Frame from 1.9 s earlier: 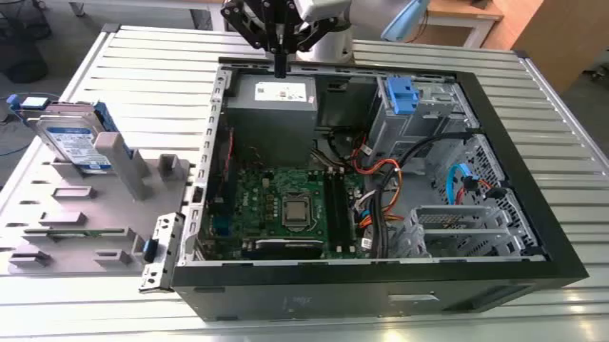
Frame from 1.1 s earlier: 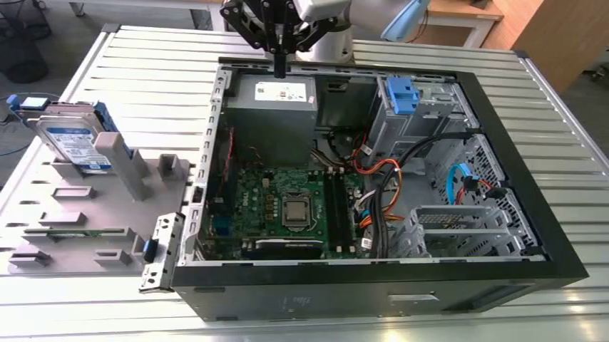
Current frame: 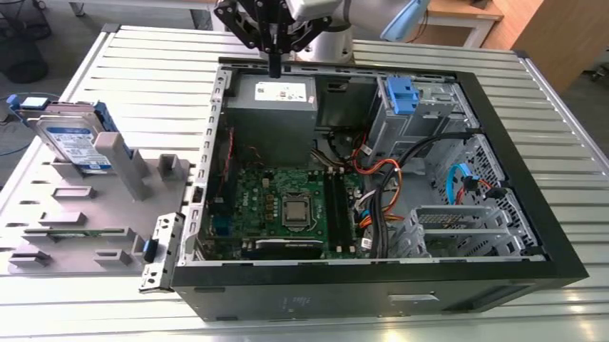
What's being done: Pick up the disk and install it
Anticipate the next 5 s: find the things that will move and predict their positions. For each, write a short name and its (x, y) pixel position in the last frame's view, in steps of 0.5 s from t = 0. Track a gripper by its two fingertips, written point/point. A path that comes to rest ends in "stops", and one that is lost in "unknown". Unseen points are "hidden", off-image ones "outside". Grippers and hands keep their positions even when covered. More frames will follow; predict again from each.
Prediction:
gripper: (280, 78)/(280, 78) (277, 77)/(276, 77) (276, 77)/(275, 77) (276, 77)/(275, 77) (273, 77)/(272, 77) (268, 77)/(268, 77) (263, 77)/(263, 77) (261, 77)/(260, 77) (260, 77)/(260, 77) (259, 77)/(258, 77) (255, 77)/(255, 77)

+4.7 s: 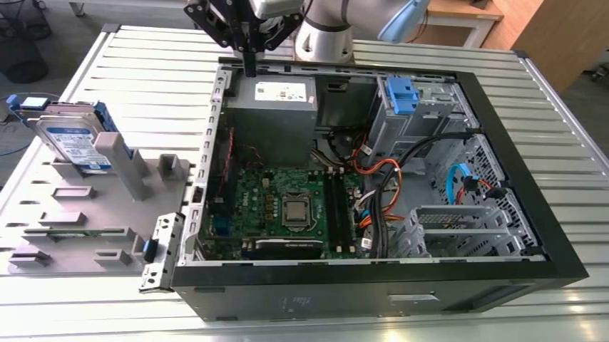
gripper: (257, 77)/(257, 77) (253, 77)/(253, 77) (249, 77)/(248, 77) (244, 77)/(244, 77) (240, 77)/(239, 77) (236, 77)/(235, 77) (233, 77)/(232, 77) (230, 77)/(229, 77) stops

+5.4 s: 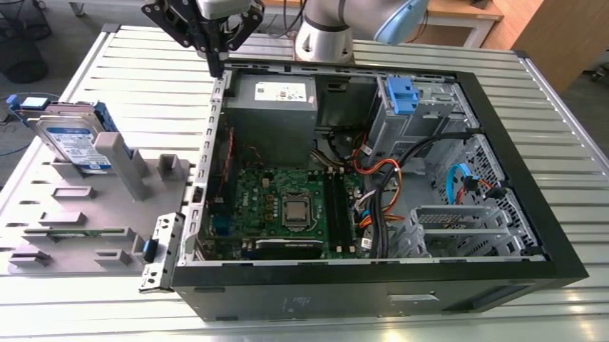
gripper: (224, 78)/(224, 78) (220, 80)/(219, 80) (211, 82)/(211, 82) (200, 83)/(199, 83) (188, 84)/(187, 84) (179, 85)/(178, 85) (168, 85)/(168, 85) (158, 86)/(157, 86) (148, 87)/(148, 87) (140, 88)/(139, 88) (133, 89)/(133, 89)

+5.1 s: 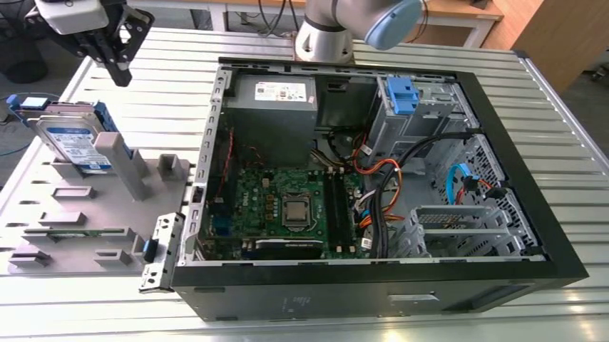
gripper: (132, 89)/(132, 89) (129, 89)/(128, 89) (128, 89)/(128, 89) (127, 90)/(127, 89) (125, 90)/(125, 90) (122, 91)/(122, 91) (121, 91)/(121, 91) (121, 91)/(121, 91) (120, 92)/(119, 92) (113, 94)/(112, 93) (102, 95)/(101, 95)

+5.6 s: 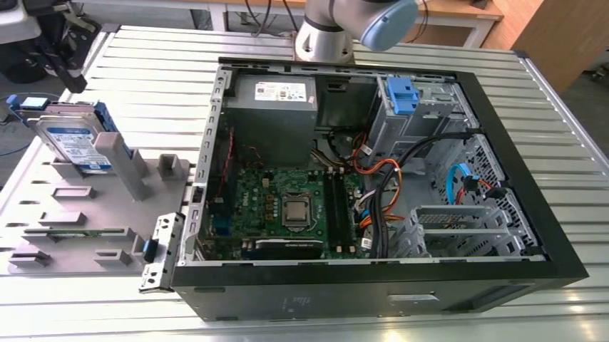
gripper: (89, 96)/(88, 96) (77, 98)/(76, 98) (66, 99)/(66, 99) (63, 101)/(62, 101) (62, 104)/(62, 104) (62, 107)/(61, 107) stops

